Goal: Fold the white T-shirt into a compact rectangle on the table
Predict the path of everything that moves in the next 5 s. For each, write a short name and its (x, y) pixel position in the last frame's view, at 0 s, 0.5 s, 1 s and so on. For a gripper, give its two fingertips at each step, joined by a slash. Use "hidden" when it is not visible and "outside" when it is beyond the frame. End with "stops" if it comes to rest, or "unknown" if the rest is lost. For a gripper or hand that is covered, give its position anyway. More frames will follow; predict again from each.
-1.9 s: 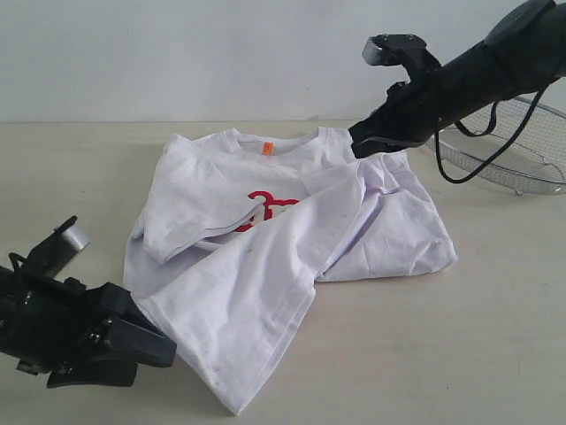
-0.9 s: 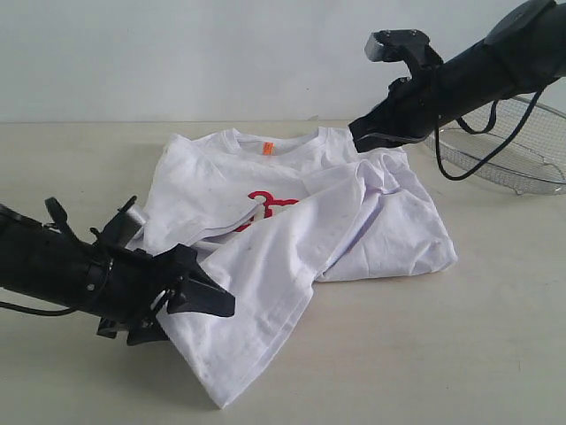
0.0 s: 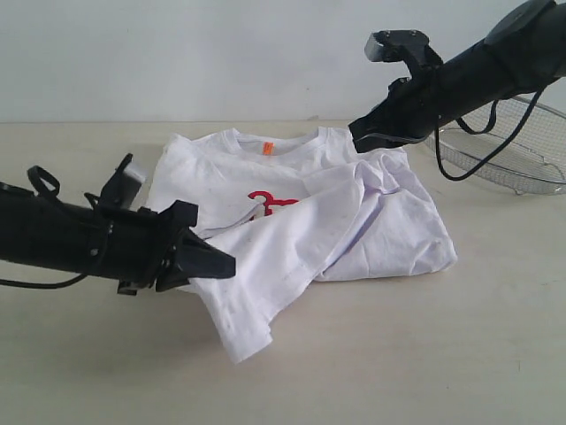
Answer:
white T-shirt: (283, 220) (287, 210) (285, 210) (282, 211) stops
robot's left gripper: (237, 271)/(240, 269) (240, 205)/(242, 203) (205, 204)/(208, 203) (185, 181)/(188, 179) (193, 168)/(196, 167) (185, 171)/(188, 169) (188, 179)/(190, 178) (173, 174)/(208, 158) (166, 143)/(197, 128) (179, 151)/(181, 150) (149, 207)/(187, 200)

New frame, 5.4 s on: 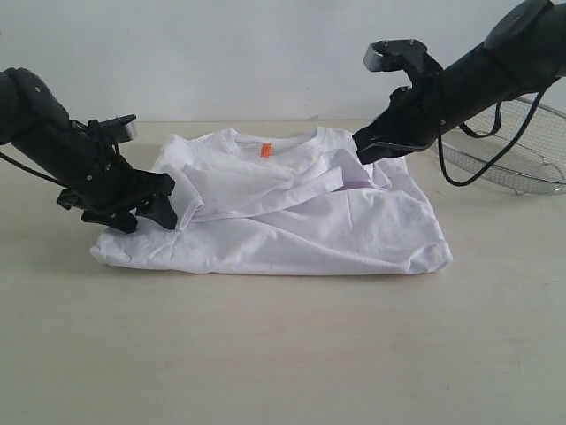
robot's left gripper: (137, 230)/(176, 226) (150, 216)/(182, 210) (137, 238)/(140, 238) (149, 255)/(152, 255) (150, 255)/(153, 255) (150, 255)/(153, 255) (149, 256)/(152, 256) (152, 262)/(155, 262) stops
robot's right gripper: (359, 157)/(359, 157) (350, 180)/(351, 180) (277, 226)/(277, 225) (260, 227)/(261, 227) (253, 172)/(253, 172) (301, 113)/(301, 113) (349, 164)/(349, 164) (349, 173)/(349, 173) (387, 130)/(388, 130) (403, 108)/(404, 108) (363, 167)/(363, 167)

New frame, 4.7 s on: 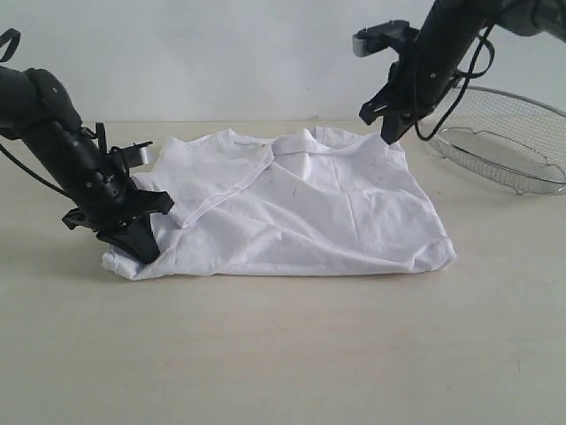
white T-shirt: (283, 210) (283, 210) (284, 215) (309, 252) (303, 271) (301, 278) (301, 278) (301, 278) (301, 278) (296, 277) (294, 277)
robot's left gripper: (153, 263)/(156, 262) (152, 263)/(155, 263) (151, 273)/(154, 273) (145, 318)/(147, 317) (136, 324)/(139, 324) (129, 276)/(132, 276) (149, 270)/(152, 271) (154, 264)/(156, 264) (168, 261)/(170, 262) (183, 148)/(186, 148) (193, 168)/(196, 168)
robot's right gripper: (386, 140)/(386, 140) (357, 194)/(358, 194) (379, 238)/(380, 238) (418, 306)/(419, 306) (413, 322)/(414, 322) (384, 257)/(384, 256) (339, 260)/(339, 260) (317, 293)/(317, 293) stops

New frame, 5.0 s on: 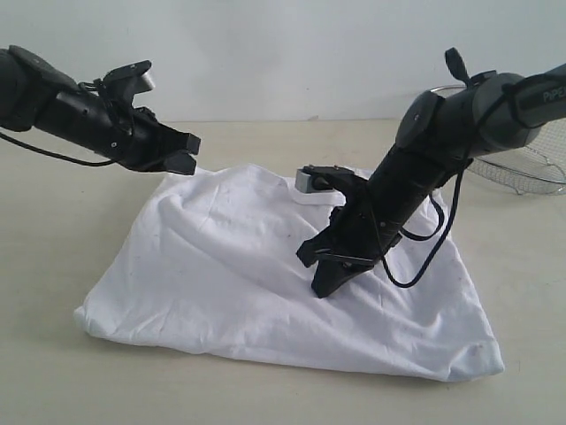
white T-shirt: (294, 277) (294, 275) (294, 274) (293, 270) (276, 267) (265, 267) (264, 267) (263, 262) stops
robot's left gripper: (193, 168)/(196, 168) (217, 189)/(219, 189) (217, 230)/(219, 230) (206, 235)/(209, 235) (189, 233)/(191, 232) (182, 232)/(184, 231) (180, 232)/(182, 232) stops
robot's right gripper: (319, 296)/(319, 296) (324, 226)/(324, 226) (309, 211)/(309, 211) (339, 157)/(339, 157) (338, 171)/(338, 171) (327, 178)/(327, 178) (341, 205)/(341, 205) (373, 162)/(373, 162) (411, 146)/(412, 146) (385, 172)/(407, 174) (375, 191)/(394, 193)

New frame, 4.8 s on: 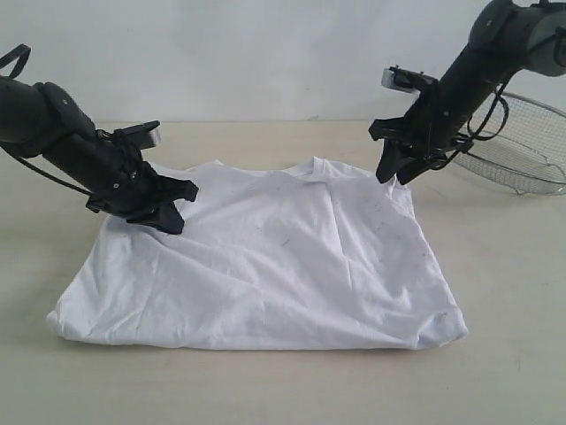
white T-shirt: (262, 261) (262, 261) (262, 260) (262, 259) (260, 258) (258, 258) (258, 258) (258, 258) (258, 258) (260, 269) (262, 274)
robot's left gripper: (177, 233)/(179, 233) (177, 233)/(179, 233) (176, 233)/(179, 233) (176, 233)/(179, 233) (176, 233)/(179, 233) (157, 190)/(160, 190) (124, 182)/(126, 183) (126, 271)/(128, 271) (144, 283)/(147, 283) (129, 336)/(132, 335) (154, 295)/(157, 295)
robot's right gripper: (377, 178)/(396, 181) (378, 196)/(388, 197) (397, 187)/(397, 187) (416, 183)/(417, 183) (413, 145)/(413, 145) (406, 123)/(406, 123) (422, 172)/(423, 172) (413, 270)/(414, 270) (389, 295)/(389, 295) (438, 335)/(439, 335) (517, 220)/(518, 220)

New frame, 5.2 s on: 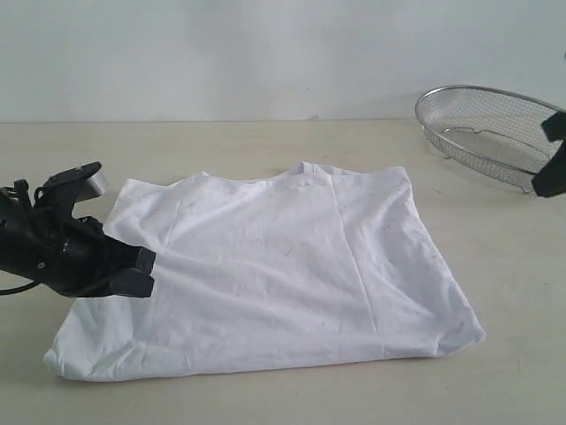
white T-shirt: (262, 274) (262, 274) (262, 274) (260, 274) (259, 279) (311, 284) (359, 285) (371, 282) (358, 282) (324, 276) (299, 279)
robot's left gripper: (152, 291)/(155, 291) (144, 286)/(147, 286) (145, 298)/(148, 298) (145, 298)/(148, 298) (145, 298)/(148, 298) (148, 299)/(150, 299) (189, 274)/(192, 274) (214, 310)/(217, 310) stops
robot's right gripper: (532, 192)/(533, 192) (452, 230)/(457, 235) (394, 233)/(425, 248) (369, 242)/(390, 256) (382, 264)/(384, 265) (442, 280)/(443, 281) (495, 268)/(496, 269) (498, 247)/(499, 247) (427, 223)/(427, 224) (368, 184)/(369, 184) (304, 196)/(305, 196)

